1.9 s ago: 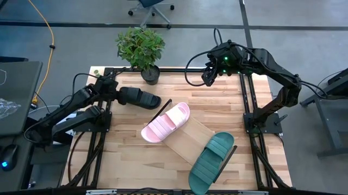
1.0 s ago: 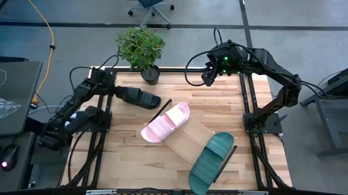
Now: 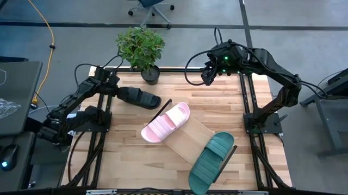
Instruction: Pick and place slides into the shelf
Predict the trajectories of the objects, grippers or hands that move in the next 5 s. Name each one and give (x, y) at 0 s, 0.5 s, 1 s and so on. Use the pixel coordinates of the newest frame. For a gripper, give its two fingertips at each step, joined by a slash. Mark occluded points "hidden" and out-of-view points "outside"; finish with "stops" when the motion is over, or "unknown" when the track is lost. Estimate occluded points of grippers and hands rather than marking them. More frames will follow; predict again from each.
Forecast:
robot's left gripper: (126, 92)/(128, 93) (126, 92)/(128, 93) (128, 94)/(130, 96) (130, 96)/(132, 97) (131, 97)/(132, 97) (131, 97)/(131, 97) (131, 97)/(131, 97) (131, 97)/(131, 97) (130, 96)/(130, 96) (128, 96)/(128, 96) (126, 96)/(126, 96)

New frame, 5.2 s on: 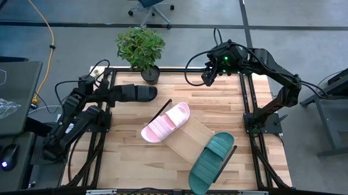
black slide sandal: (134, 93) (130, 87) (126, 83) (123, 82) (118, 79) (113, 74) (111, 62) (110, 59) (108, 55) (114, 56) (124, 58)
robot's left gripper: (125, 95)/(125, 95) (121, 89)/(121, 89) (115, 86)/(115, 86) (111, 86)/(111, 86) (103, 85)/(103, 85) (99, 80)/(99, 80) (97, 70)/(97, 70) (94, 65)/(94, 65) (91, 63)/(91, 63) (97, 64)/(97, 64) (107, 61)/(107, 61)

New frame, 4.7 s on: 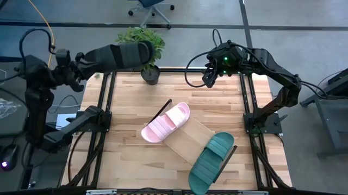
black slide sandal: (119, 57) (127, 58) (141, 69) (155, 86) (162, 97) (166, 105) (170, 115) (174, 125) (177, 130) (179, 130) (180, 126)
robot's left gripper: (103, 63)/(103, 63) (109, 59)/(109, 59) (118, 67)/(118, 67) (137, 87)/(137, 87) (143, 98)/(143, 98) (150, 109)/(150, 109) (155, 119)/(155, 119) (163, 130)/(163, 130) (160, 139)/(160, 139) (166, 140)/(166, 140) (169, 137)/(169, 137)
robot's right gripper: (201, 72)/(205, 67) (202, 69)/(206, 64) (204, 65)/(208, 61) (204, 63)/(209, 59) (205, 67)/(210, 62) (210, 72)/(214, 67) (220, 75)/(223, 69) (225, 78)/(227, 72) (234, 97)/(232, 91) (240, 95)/(238, 88) (242, 95)/(240, 88)

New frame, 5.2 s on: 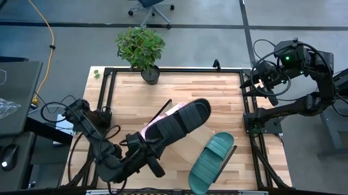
black slide sandal: (178, 123) (178, 124) (183, 121) (188, 118) (195, 107) (196, 106) (196, 106) (196, 106) (196, 105) stops
robot's left gripper: (170, 136)/(170, 136) (172, 137)/(172, 137) (181, 133)/(181, 133) (181, 131)/(181, 131) (187, 122)/(187, 122) (188, 122)/(188, 122) (187, 121)/(187, 121) (188, 120)/(188, 120) (189, 119)/(189, 119) (189, 120)/(189, 120) (188, 118)/(192, 124)
robot's right gripper: (242, 95)/(240, 88) (242, 95)/(240, 88) (242, 96)/(239, 89) (238, 91)/(235, 86) (236, 89)/(233, 85) (231, 91)/(227, 84) (230, 90)/(224, 84) (225, 94)/(219, 87) (223, 96)/(218, 89) stops

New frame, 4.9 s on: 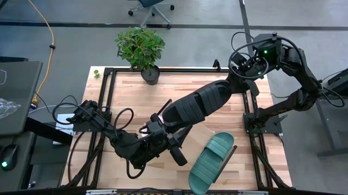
black slide sandal: (197, 104) (203, 102) (210, 102) (210, 108) (207, 115) (203, 122) (199, 127) (195, 132) (192, 136) (191, 139) (189, 139)
robot's left gripper: (188, 119)/(192, 123) (187, 121)/(193, 128) (186, 124)/(191, 131) (175, 125)/(180, 134) (174, 126)/(179, 135) (174, 127)/(179, 136) (170, 127)/(175, 136) (166, 127)/(170, 136) stops
robot's right gripper: (222, 94)/(219, 91) (222, 90)/(220, 87) (228, 84)/(226, 81) (232, 91)/(230, 88) (225, 97)/(224, 95) (217, 104)/(215, 103) (211, 110)/(210, 110) (208, 114)/(208, 114) (202, 119)/(202, 119) (201, 122)/(201, 121) (200, 122)/(200, 121)

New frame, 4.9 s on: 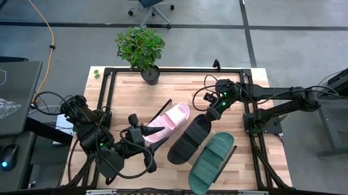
robot's left gripper: (165, 128)/(169, 136) (165, 129)/(169, 137) (165, 129)/(169, 137) (165, 129)/(169, 137) (165, 129)/(169, 137) (165, 129)/(169, 137) (165, 129)/(169, 137) (166, 131)/(169, 139) (169, 133)/(169, 142) (184, 108)/(183, 110) (186, 80)/(186, 80)
robot's right gripper: (200, 122)/(201, 121) (198, 124)/(199, 123) (198, 124)/(199, 122) (198, 123)/(200, 121) (199, 120)/(201, 118) (200, 119)/(202, 117) (200, 115)/(202, 113) (201, 115)/(202, 112) (214, 93)/(214, 91) (225, 85)/(225, 85) (226, 78)/(226, 78)

